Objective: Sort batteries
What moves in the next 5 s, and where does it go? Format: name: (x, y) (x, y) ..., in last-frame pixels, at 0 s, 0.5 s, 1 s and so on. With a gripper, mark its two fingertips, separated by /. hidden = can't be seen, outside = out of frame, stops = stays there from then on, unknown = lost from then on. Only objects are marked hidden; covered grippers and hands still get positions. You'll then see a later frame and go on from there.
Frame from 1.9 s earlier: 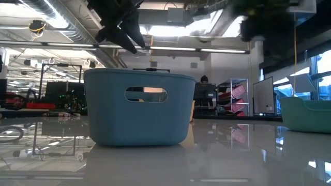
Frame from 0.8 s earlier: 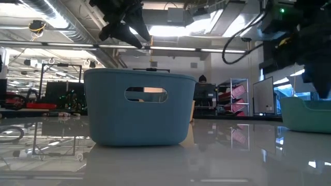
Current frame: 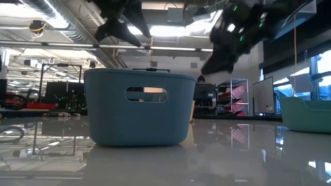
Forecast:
robot's left gripper: (140, 46)/(148, 37) (137, 45)/(145, 38) (138, 47)/(145, 41) (138, 47)/(145, 40) (138, 47)/(146, 40) (133, 51)/(141, 46) (118, 70)/(128, 67) (80, 83)/(90, 84) (68, 88)/(78, 90) (78, 89)/(87, 87) (114, 77)/(123, 71)
robot's right gripper: (202, 71)/(203, 75) (201, 114)/(202, 115) (193, 118)/(195, 119) (188, 126)/(190, 126) (194, 127)/(194, 127) (200, 102)/(201, 102) (172, 79)/(172, 79) (164, 97)/(165, 97) (166, 98)/(167, 99) (170, 79)/(171, 81) (181, 81)/(183, 83)

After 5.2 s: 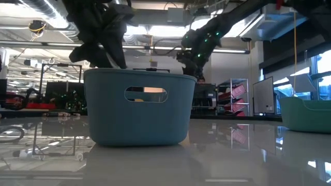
robot's left gripper: (114, 76)/(123, 70) (115, 75)/(123, 69) (116, 75)/(125, 70) (117, 76)/(125, 70) (116, 75)/(125, 70) (117, 75)/(125, 70) (129, 68)/(137, 62) (142, 63)/(149, 55) stops
robot's right gripper: (181, 87)/(183, 89) (180, 108)/(182, 107) (180, 115)/(182, 114) (182, 121)/(183, 121) (184, 120)/(185, 120) (202, 97)/(202, 97) (249, 65)/(249, 66) (328, 71)/(326, 73) outside outside outside

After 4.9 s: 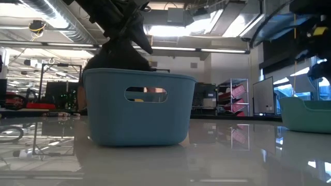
green plastic bin: (317, 115) (317, 115) (316, 115) (313, 115) (310, 115) (275, 113) (258, 111) (261, 112) stops
robot's right gripper: outside (309, 85)/(302, 86) (301, 92)/(296, 96) (301, 106)/(294, 107) (279, 115)/(275, 115) (248, 111)/(249, 111) (252, 110)/(253, 110) (259, 110)/(260, 110) (256, 107)/(260, 106) (222, 76)/(225, 80) (182, 85)/(185, 89)

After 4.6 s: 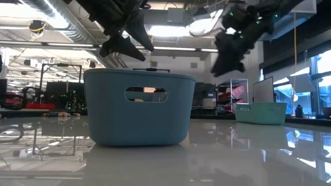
yellow plastic bin: (162, 111) (168, 109) (173, 107) (183, 106) (211, 109) (221, 111) (218, 112) stops
robot's left gripper: (144, 60)/(152, 51) (144, 59)/(152, 51) (140, 63)/(147, 55) (140, 63)/(147, 55) (139, 63)/(147, 55) (139, 63)/(147, 54) (139, 62)/(147, 53) (139, 62)/(146, 53) (138, 63)/(146, 55) (125, 64)/(130, 54) (120, 97)/(124, 92)
robot's right gripper: (212, 73)/(216, 77) (179, 91)/(183, 94) (180, 109)/(184, 110) (192, 113)/(192, 114) (212, 106)/(212, 106) (219, 109)/(219, 109) (219, 109)/(218, 109) (217, 106)/(216, 104) (204, 90)/(202, 91) (194, 78)/(188, 81) (212, 59)/(206, 64)

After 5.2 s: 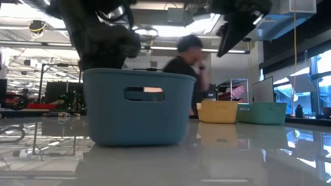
blue plastic bin: (138, 107) (142, 107) (160, 104) (174, 109) (180, 111) (186, 111) (192, 112) (195, 112) stops
yellow plastic bin: (218, 112) (218, 112) (218, 112) (218, 112) (218, 112) (222, 112) (227, 112) (230, 112) stops
robot's left gripper: (120, 108)/(124, 105) (136, 107)/(137, 107) (152, 103)/(152, 103) (166, 103)/(166, 103) (175, 105)/(175, 105) (183, 108)/(183, 108) (187, 107)/(187, 107) (188, 107)/(188, 107) (185, 107)/(187, 106) (178, 94)/(180, 92) (159, 95)/(162, 94)
robot's right gripper: (224, 54)/(219, 57) (251, 42)/(249, 47) (255, 45)/(254, 50) (251, 45)/(250, 51) (252, 46)/(251, 51) (252, 46)/(251, 51) (252, 45)/(251, 51) (252, 46)/(251, 52) (256, 50)/(255, 56) (256, 50)/(255, 56) (246, 77)/(250, 79)

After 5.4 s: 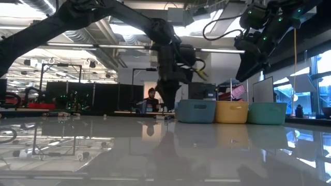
blue plastic bin: (195, 112) (200, 112) (205, 112) (209, 112) stops
green plastic bin: (264, 113) (270, 113) (275, 113) (281, 114) stops
yellow plastic bin: (230, 112) (235, 112) (240, 112) (245, 113) stops
silver battery: (160, 118) (160, 118) (160, 118) (160, 118) (160, 118) (160, 118) (160, 118) (159, 118) (152, 117) stops
robot's left gripper: (168, 109)/(169, 109) (177, 112)/(177, 112) (188, 110)/(188, 110) (164, 105)/(164, 105) (154, 106)/(154, 106) (164, 105)/(163, 106) (167, 105)/(164, 105) (157, 117)/(153, 118) (162, 116)/(158, 118) (150, 110)/(149, 109) (147, 119)/(146, 119)
robot's right gripper: (237, 80)/(241, 82) (237, 79)/(240, 82) (238, 80)/(242, 83) (244, 83)/(247, 85) (244, 83)/(247, 85) (244, 83)/(247, 85) (245, 84)/(249, 86) (245, 84)/(248, 86) (245, 84)/(248, 86) (245, 84)/(248, 86) (251, 96)/(253, 98)

